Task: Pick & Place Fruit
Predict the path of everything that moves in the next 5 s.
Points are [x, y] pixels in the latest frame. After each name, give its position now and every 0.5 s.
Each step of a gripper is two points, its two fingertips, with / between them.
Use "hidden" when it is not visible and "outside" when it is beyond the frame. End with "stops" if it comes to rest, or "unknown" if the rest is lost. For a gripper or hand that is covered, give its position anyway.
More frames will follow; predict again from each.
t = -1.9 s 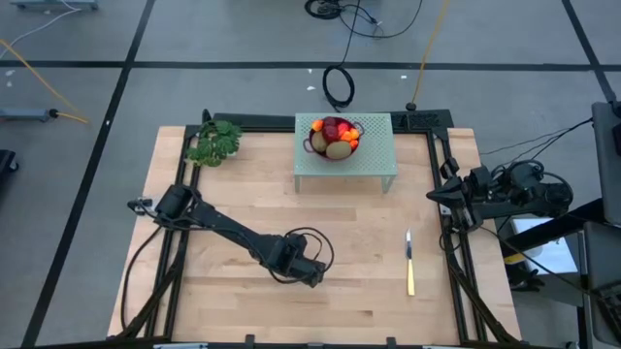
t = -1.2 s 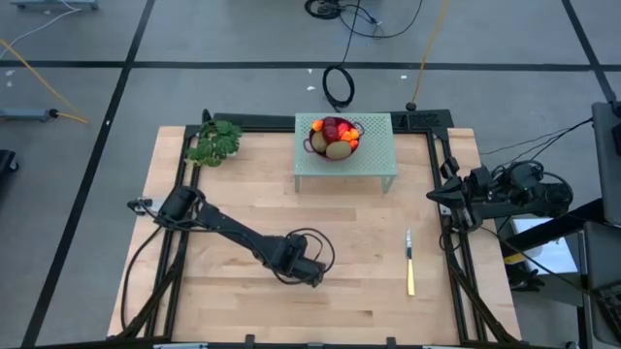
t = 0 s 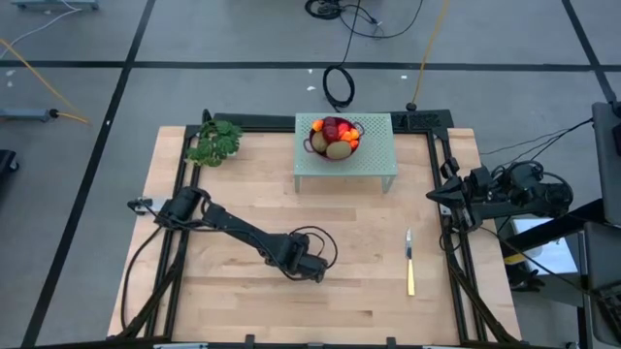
robot's left gripper: [297, 269]/[306, 272] [300, 268]/[304, 270] [318, 232]/[321, 233] [327, 164]/[330, 165] [330, 130]/[332, 131] [319, 136]/[322, 138] [317, 129]/[320, 131] [316, 133]/[319, 135] [318, 136]/[321, 138] [314, 132]/[322, 135] [313, 131]/[322, 134]

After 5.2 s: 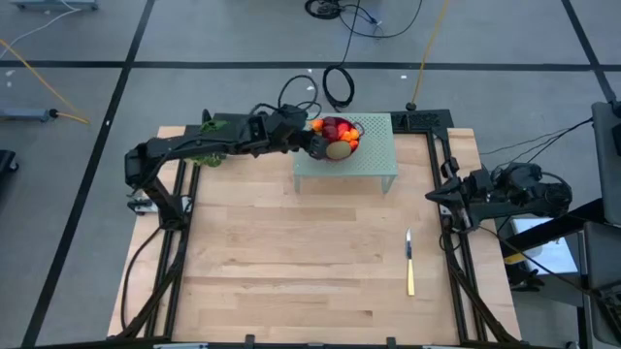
robot's left gripper: [314, 134]/[322, 137] [316, 158]/[318, 160] [315, 194]/[315, 194] [305, 212]/[305, 212] [280, 211]/[280, 211] [258, 211]/[258, 211] [248, 208]/[248, 208] stops
robot's right gripper: [426, 195]/[426, 195] [426, 204]/[426, 204] [409, 214]/[409, 214] [395, 226]/[395, 226] [382, 226]/[382, 226] [379, 227]/[379, 227] [379, 230]/[379, 230] [402, 264]/[402, 264] [418, 272]/[418, 272] [413, 274]/[420, 270] [405, 271]/[422, 267]

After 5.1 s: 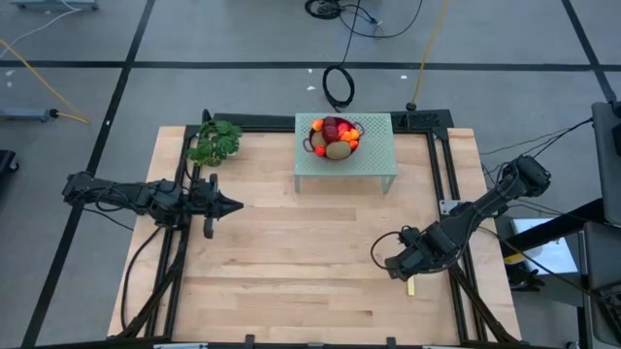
knife with yellow handle: [409, 263] [409, 263] [409, 263] [409, 263] [409, 263] [409, 263] [406, 262] [400, 257] [394, 250] [390, 234] [393, 211]
robot's right gripper: [405, 271]/[422, 267] [405, 276]/[422, 272] [401, 276]/[416, 274] [405, 285]/[421, 284] [407, 284]/[417, 284] [409, 283]/[413, 283] [407, 283]/[411, 283] [407, 286]/[411, 286] [395, 275]/[399, 274] [385, 256]/[388, 256] [381, 240]/[384, 240]

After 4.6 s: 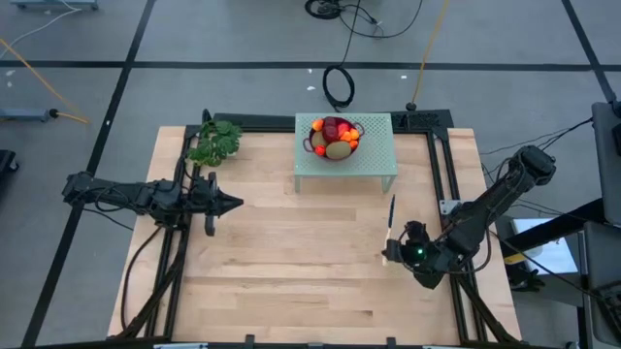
knife with yellow handle: [389, 231] [394, 206] [400, 181] [401, 159] [401, 139] [401, 118] [392, 128] [383, 138] [376, 145] stops
robot's left gripper: [244, 202]/[244, 203] [244, 202]/[244, 203] [244, 202]/[244, 203] [243, 192]/[243, 192] stops
robot's right gripper: [383, 251]/[386, 252] [381, 236]/[384, 236] [387, 207]/[389, 207] [392, 181]/[393, 181] [389, 158]/[391, 158] [393, 143]/[395, 142] [385, 153]/[388, 153] [378, 163]/[381, 163] stops

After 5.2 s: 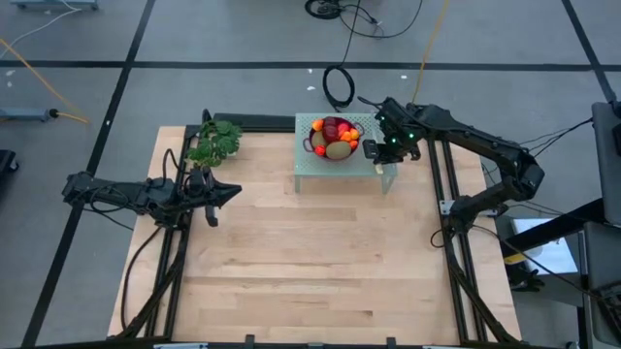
knife with yellow handle: [376, 144] [371, 146] [367, 148] stops
robot's left gripper: [243, 188]/[243, 189] [243, 188]/[243, 189] [243, 188]/[243, 190] [243, 188]/[243, 189] [242, 186]/[242, 187] [240, 180]/[240, 181] [239, 178]/[239, 179] [239, 177]/[239, 178] [241, 182]/[241, 183] [241, 188]/[242, 189] [229, 191]/[229, 192]
robot's right gripper: [375, 163]/[379, 163] [372, 161]/[378, 161] [374, 161]/[378, 161] [389, 152]/[389, 152] [394, 153]/[394, 153] [408, 154]/[408, 154] [407, 162]/[407, 162] [409, 165]/[409, 165] [400, 170]/[400, 170] stops

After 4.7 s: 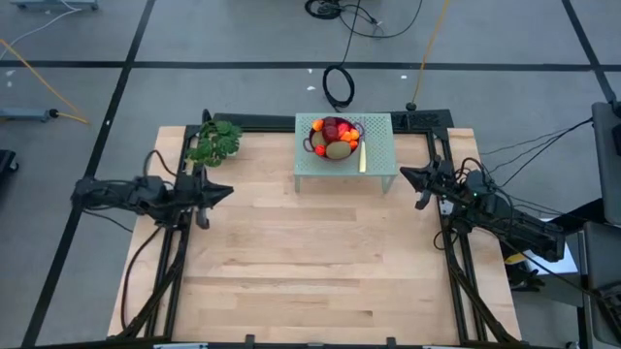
robot's left gripper: [235, 189]/[235, 190] [235, 197]/[235, 198] [242, 204]/[241, 205] stops
robot's right gripper: [401, 168]/[401, 168] [400, 169]/[400, 169] [398, 173]/[398, 173] [392, 175]/[392, 175] [390, 180]/[390, 180] stops

